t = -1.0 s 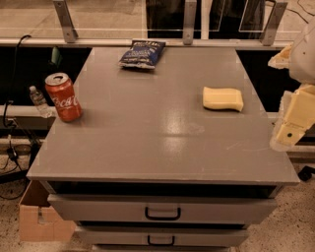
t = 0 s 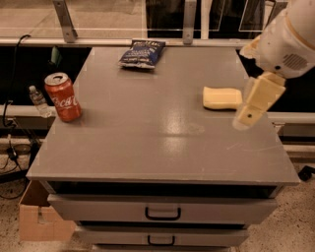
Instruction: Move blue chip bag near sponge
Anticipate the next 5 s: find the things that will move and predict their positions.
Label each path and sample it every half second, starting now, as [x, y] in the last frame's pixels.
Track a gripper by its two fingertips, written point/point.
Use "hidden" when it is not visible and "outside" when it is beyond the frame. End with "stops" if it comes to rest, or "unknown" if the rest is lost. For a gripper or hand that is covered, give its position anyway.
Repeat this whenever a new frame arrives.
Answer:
robot gripper: [240, 126]/[239, 114] [201, 103]/[202, 94] [186, 96]/[188, 87] [172, 92]/[174, 83] [146, 82]/[151, 73] [133, 72]/[138, 64] [124, 66]/[129, 58] [125, 65]/[130, 56] [128, 64]/[132, 56] [134, 60]/[137, 54] [140, 56]/[141, 52]

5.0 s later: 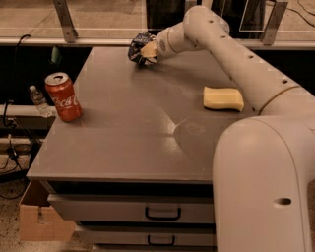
blue chip bag: [144, 49] [154, 41] [169, 39] [188, 50] [203, 62] [209, 68] [212, 72] [213, 75] stops
robot gripper: [140, 56]/[141, 52] [150, 47]/[151, 44] [166, 45]/[167, 42] [184, 56]/[185, 53] [200, 68]/[200, 64] [207, 74]/[206, 68] [207, 81]/[206, 69] [208, 85]/[207, 70] [213, 83]/[211, 70] [246, 65]/[245, 54] [280, 47]/[278, 38]

